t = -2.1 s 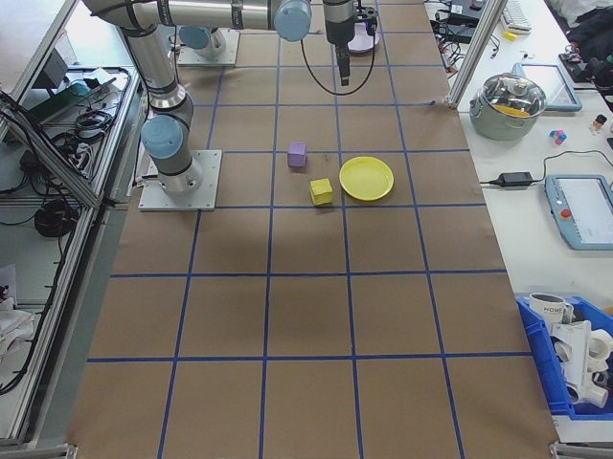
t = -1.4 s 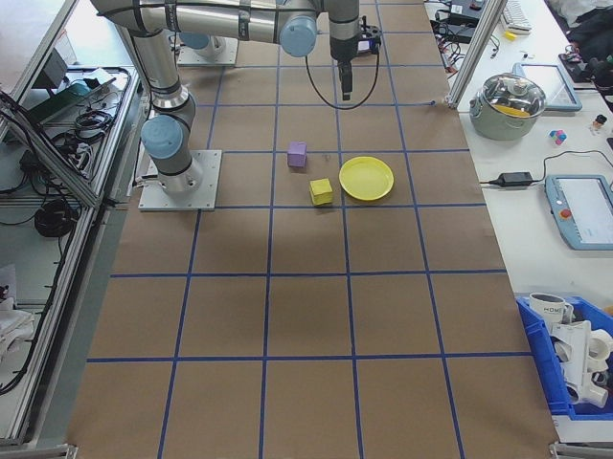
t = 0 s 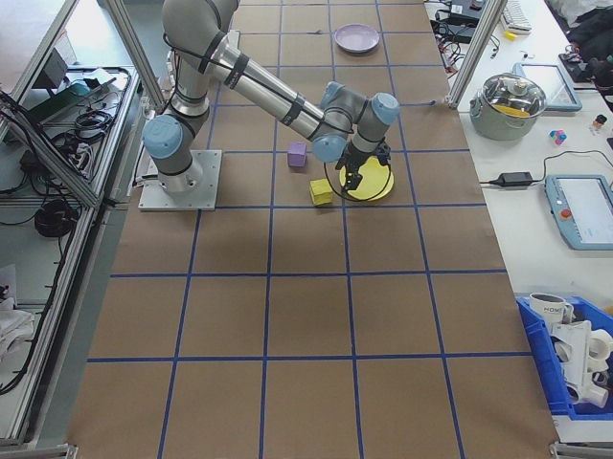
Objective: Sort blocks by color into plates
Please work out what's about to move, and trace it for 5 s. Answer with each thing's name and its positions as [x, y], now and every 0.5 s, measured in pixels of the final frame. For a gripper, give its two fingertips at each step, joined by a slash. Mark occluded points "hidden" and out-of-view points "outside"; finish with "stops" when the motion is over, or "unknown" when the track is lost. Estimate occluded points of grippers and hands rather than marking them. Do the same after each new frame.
yellow block: [321, 191] [321, 191] [321, 191] [327, 187] [346, 175] [359, 171] [368, 174] stops
right gripper: [347, 190]/[339, 169] [336, 193]/[331, 174] [325, 197]/[323, 178] [324, 195]/[323, 177] [343, 181]/[342, 164] [356, 177]/[355, 161] [365, 180]/[364, 164] [368, 179]/[365, 159] [357, 171]/[354, 149] [324, 157]/[326, 135] [303, 151]/[307, 129]

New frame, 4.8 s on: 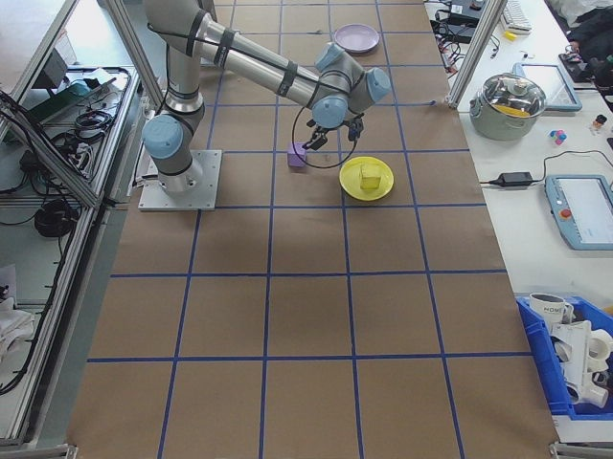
purple block: [297, 154] [297, 154] [297, 154] [297, 154] [301, 150] [305, 144] [311, 127] [315, 99] [314, 92] [313, 85] [314, 84]
right gripper: [306, 148]/[309, 126] [299, 155]/[304, 134] [299, 157]/[303, 138] [300, 158]/[303, 140] [303, 153]/[306, 136] [306, 147]/[310, 131] [310, 130]/[314, 114] [314, 103]/[317, 89] [312, 96]/[316, 82] [310, 88]/[315, 76] [320, 89]/[324, 77]

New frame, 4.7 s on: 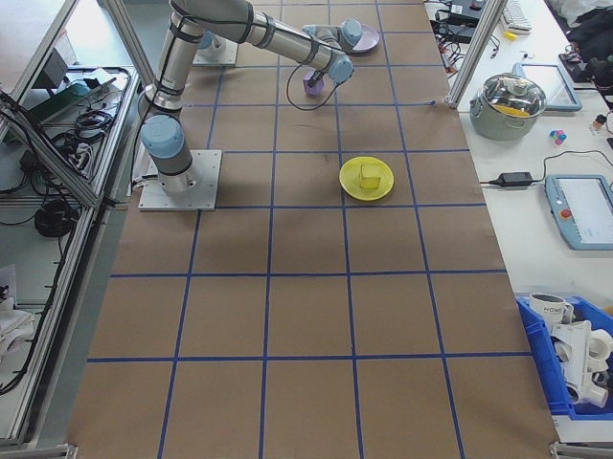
purple block: [313, 83] [315, 84] [317, 86] [317, 86] [317, 86] [317, 86] [317, 86] [317, 86] [317, 86] [319, 73] [321, 59]
right gripper: [309, 86]/[314, 74] [325, 90]/[329, 79] [341, 94]/[344, 85] [350, 97]/[350, 89] [355, 101]/[353, 92] [355, 102]/[353, 93] [354, 104]/[353, 95] [354, 104]/[352, 95] [354, 102]/[352, 93] stops
left gripper: outside outside outside outside outside outside outside [322, 67]/[332, 79] [317, 74]/[326, 87] [318, 64]/[327, 76] [319, 53]/[328, 63]

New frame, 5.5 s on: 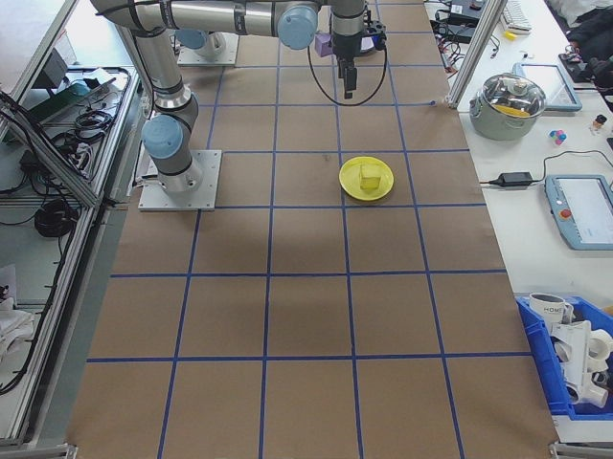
left gripper: [321, 40]/[329, 49] [338, 36]/[346, 45] [350, 33]/[358, 42] [350, 31]/[359, 43] [349, 30]/[359, 42] [348, 28]/[357, 40] outside outside outside outside outside

